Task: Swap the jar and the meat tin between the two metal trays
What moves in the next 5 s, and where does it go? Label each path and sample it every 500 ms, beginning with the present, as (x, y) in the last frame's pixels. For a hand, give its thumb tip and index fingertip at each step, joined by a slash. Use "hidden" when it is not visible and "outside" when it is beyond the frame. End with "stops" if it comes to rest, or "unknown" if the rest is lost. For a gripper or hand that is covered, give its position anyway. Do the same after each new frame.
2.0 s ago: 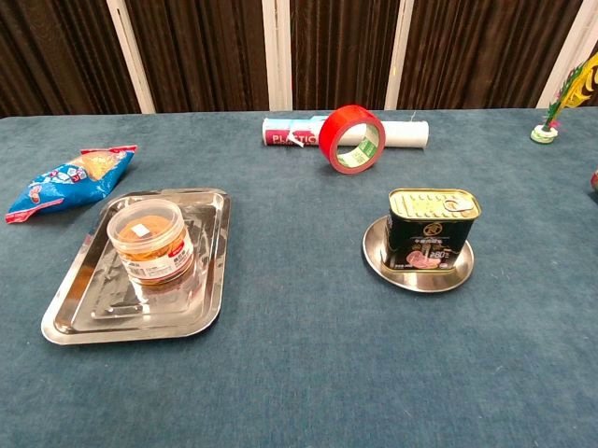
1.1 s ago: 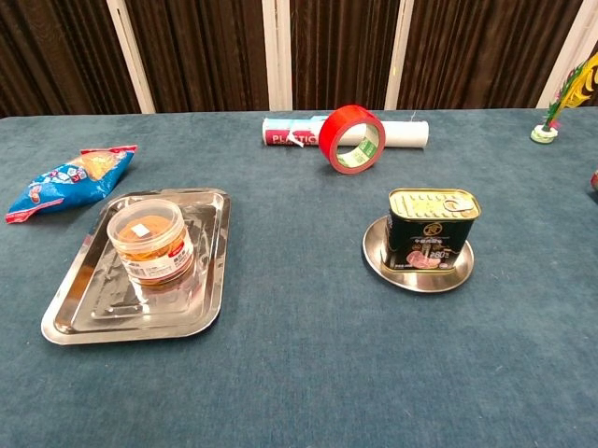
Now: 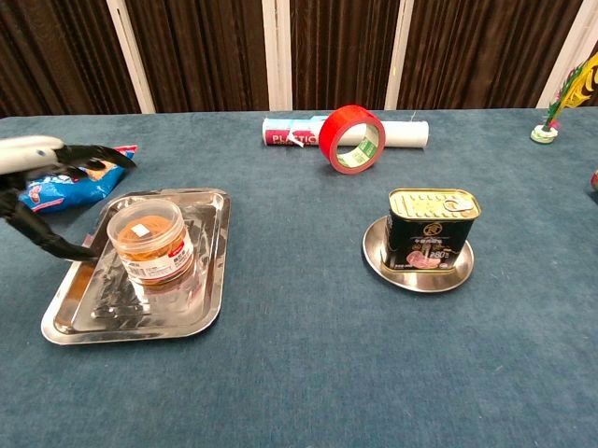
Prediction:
clear plastic jar with orange contents: (152, 242) (152, 242) (147, 225) (184, 175) (260, 176) (309, 198) (316, 205) stops
left hand: (98, 257)/(136, 166) (145, 272)/(176, 191) (149, 250)/(175, 186) (188, 196)/(208, 137) (267, 194)/(280, 143) (317, 216)/(327, 161) (301, 210)/(321, 137) outside outside outside outside
right hand: outside outside outside outside outside outside outside (553, 269)/(493, 138) (476, 248)/(427, 133) (420, 237)/(384, 160) (421, 243)/(401, 187)

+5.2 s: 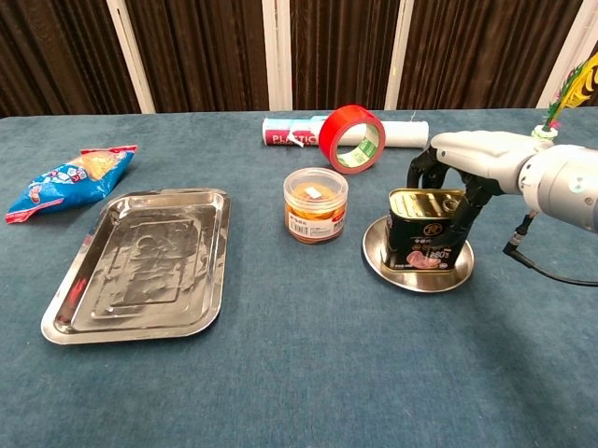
black and gold meat tin: (430, 230) (425, 225) (374, 210) (302, 218) (284, 238) (295, 250) (298, 260) stops
right hand: (425, 245)/(411, 191) (424, 242)/(413, 190) (370, 231)/(361, 169) (303, 238)/(289, 174) (286, 257)/(271, 197) (297, 268)/(272, 193) (305, 277)/(261, 173) (329, 196)/(296, 100) (329, 192)/(306, 109) (327, 218)/(301, 148) (316, 217)/(299, 157)

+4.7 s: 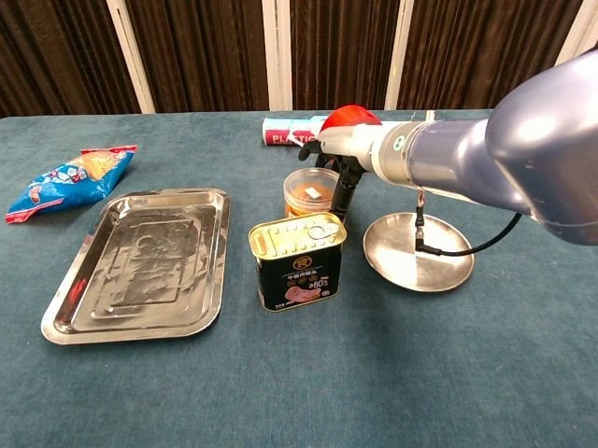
clear plastic jar with orange contents: (316, 205) (309, 193) (347, 172) (394, 187) (413, 218) (417, 239) stops
left hand: outside outside outside outside outside outside outside outside (0, 205)/(29, 78) (100, 252)/(143, 128) (187, 300)/(223, 187)
right hand: (328, 222)/(300, 159) (309, 214)/(299, 156) (347, 194)/(339, 134) (398, 209)/(382, 147) (421, 240)/(396, 178) (427, 257)/(382, 171) (442, 244)/(383, 147) (541, 240)/(479, 123) (591, 276)/(565, 157) outside outside

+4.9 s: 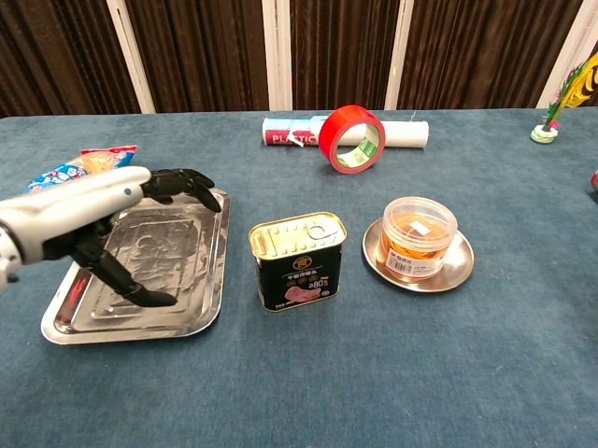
black and gold meat tin: (298, 260) (298, 260) (298, 260) (298, 254) (293, 234) (237, 171) (166, 189) (125, 225) (140, 241) stops
left hand: (177, 301)/(214, 185) (231, 294)/(258, 196) (272, 292)/(291, 209) (290, 278)/(303, 214) (285, 257)/(297, 195) (227, 196)/(240, 129) (155, 210)/(168, 148) (114, 245)/(127, 184) (120, 269)/(143, 183) outside outside

